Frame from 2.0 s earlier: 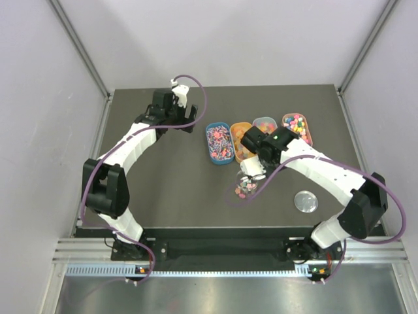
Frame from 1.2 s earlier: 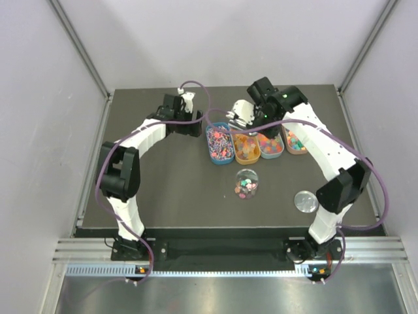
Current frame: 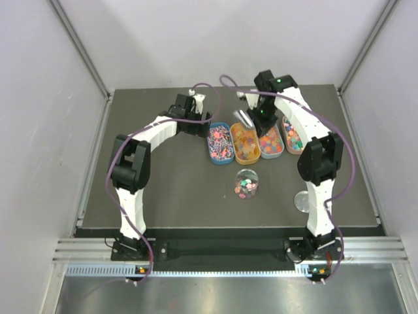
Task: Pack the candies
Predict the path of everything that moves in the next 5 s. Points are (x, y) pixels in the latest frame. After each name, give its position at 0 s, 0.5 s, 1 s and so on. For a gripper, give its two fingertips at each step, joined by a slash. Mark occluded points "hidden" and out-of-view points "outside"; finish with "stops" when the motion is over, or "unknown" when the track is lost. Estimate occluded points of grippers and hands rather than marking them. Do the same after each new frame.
metal scoop: (244, 119) (255, 119) (256, 122) (252, 140) (255, 152) (255, 152) (253, 151) (250, 156) (253, 128) (250, 124) (248, 126)
robot's left gripper: (192, 130)/(208, 134) (192, 129)/(209, 133) (189, 134)/(207, 140) (191, 123)/(208, 129) (192, 125)/(209, 130) (193, 126)/(211, 131) (213, 108)/(228, 113) (227, 120)/(237, 123) (224, 116)/(235, 121) (222, 100)/(232, 104) (233, 118)/(242, 123)
robot's right gripper: (260, 137)/(261, 136) (267, 139)/(268, 139) (273, 138)/(274, 137) (283, 134)/(283, 133) (282, 143)/(282, 142) (281, 145)/(281, 143) (278, 146)/(278, 144) (280, 159)/(280, 158) (282, 135)/(282, 134) (274, 141)/(275, 140) (268, 139)/(269, 138)

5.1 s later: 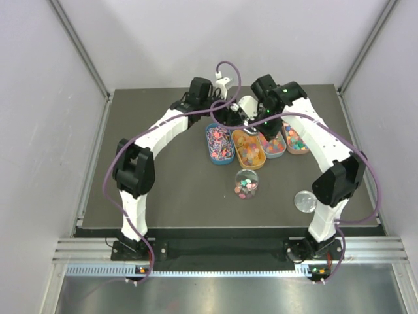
metal scoop: (247, 127) (255, 124) (252, 142) (251, 148) (251, 152) (251, 152) (250, 150) (248, 148) (248, 150) (246, 154) (245, 155)
robot's left gripper: (234, 119)/(243, 123) (236, 118)/(246, 123) (218, 93)/(233, 100) (211, 111)/(226, 116) (216, 112)/(230, 117) (226, 122)/(237, 126) (232, 120)/(241, 125) (236, 123)/(244, 127) (240, 126)/(247, 131) (241, 128)/(248, 132) (242, 129)/(249, 133)
robot's right gripper: (269, 139)/(270, 137) (272, 129)/(273, 127) (269, 147)/(269, 146) (269, 158)/(270, 157) (269, 158)/(270, 157) (267, 157)/(267, 156) (264, 155)/(265, 154) (262, 152)/(263, 151) (262, 157)/(263, 157) (259, 162)/(260, 161) (256, 166)/(257, 166)

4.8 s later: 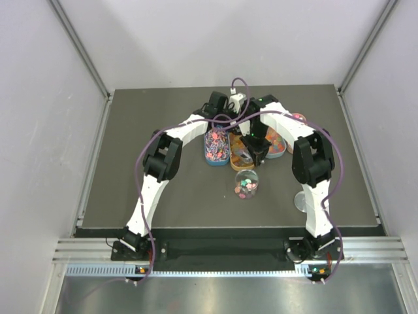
metal scoop: (245, 156) (245, 155) (246, 152) (246, 149) (245, 148) (245, 147) (243, 145) (242, 144) (242, 144) (240, 140) (240, 140)
robot's left gripper: (242, 129)/(248, 133) (244, 130)/(250, 134) (243, 130)/(250, 134) (242, 128)/(249, 131) (240, 127)/(247, 130) (238, 124)/(248, 129) (239, 119)/(245, 122) (239, 116)/(239, 116) (238, 118)/(238, 118) stops
robot's right gripper: (257, 166)/(258, 165) (257, 165)/(259, 165) (257, 161)/(258, 161) (256, 158)/(257, 157) (255, 158)/(256, 157) (255, 159)/(256, 159) (253, 156)/(254, 156) (253, 156)/(254, 155) (253, 156)/(254, 155) (250, 151)/(251, 151) (249, 153)/(250, 152)

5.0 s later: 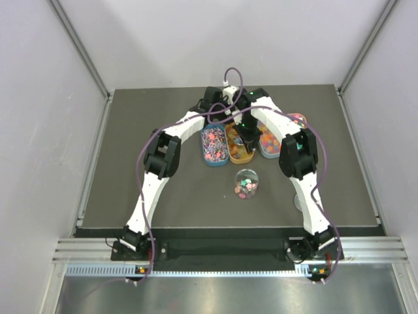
metal scoop: (240, 140) (238, 140) (238, 138) (236, 137) (236, 132) (239, 112) (243, 118) (247, 132) (244, 139) (252, 142) (257, 159)
robot's left gripper: (238, 120)/(238, 120) (238, 120)/(238, 120) (226, 110)/(238, 115) (200, 79)/(214, 84) (195, 76)/(210, 81) (199, 94)/(211, 99) (206, 101)/(213, 103) (224, 127)/(230, 129) (229, 130)/(235, 132) (231, 132)/(238, 135) (225, 107)/(233, 112)
robot's right gripper: (249, 153)/(250, 152) (248, 154)/(250, 153) (249, 153)/(250, 153) (245, 154)/(246, 153) (250, 153)/(251, 152) (253, 133)/(254, 132) (270, 148)/(271, 147) (272, 153)/(273, 151) (269, 155)/(270, 153) (274, 151)/(275, 149) (277, 172)/(278, 171)

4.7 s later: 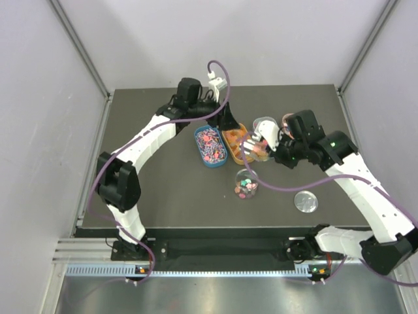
metal scoop: (255, 150) (259, 167) (261, 178) (260, 177) (259, 176) (257, 175) (254, 171) (238, 155) (225, 143) (226, 149) (226, 152)
robot's left gripper: (232, 122)/(240, 126) (214, 102)/(222, 107) (212, 102)/(221, 107) (211, 105)/(220, 110) (208, 106)/(217, 110) (207, 106)/(216, 111) (204, 107)/(214, 111) (189, 115)/(200, 117) (189, 125)/(200, 126) stops
robot's right gripper: (277, 159)/(278, 157) (280, 176)/(280, 175) (285, 184)/(285, 183) (288, 178)/(288, 176) (288, 179)/(289, 177) (286, 173)/(287, 171) (286, 168)/(286, 166) (258, 147)/(259, 145) (243, 136)/(243, 135) (245, 140)/(245, 138) (241, 143)/(241, 141)

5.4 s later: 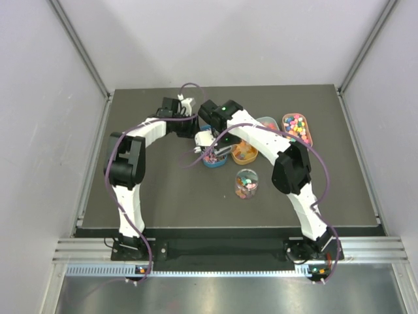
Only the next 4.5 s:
metal scoop: (222, 151) (217, 155) (211, 158) (208, 157) (210, 155) (218, 151) (227, 148) (225, 152) (222, 154) (221, 154)
blue tray of lollipops: (212, 146) (210, 149) (207, 152) (206, 155) (210, 151) (214, 147) stops
robot's left gripper: (195, 137)/(203, 137) (197, 138)/(205, 139) (200, 138)/(205, 138) (205, 139)/(205, 139) (204, 136)/(204, 136) (200, 136)/(200, 136) (200, 135)/(200, 135) (199, 136)/(199, 136) (202, 129)/(204, 128) (198, 121)/(206, 119)
robot's right gripper: (238, 142)/(237, 141) (236, 148)/(236, 147) (227, 158)/(228, 157) (224, 157)/(224, 156) (225, 158)/(225, 156) (234, 146)/(235, 145) (241, 149)/(241, 147) (243, 146)/(243, 144) (238, 149)/(238, 147) (238, 149)/(238, 148)

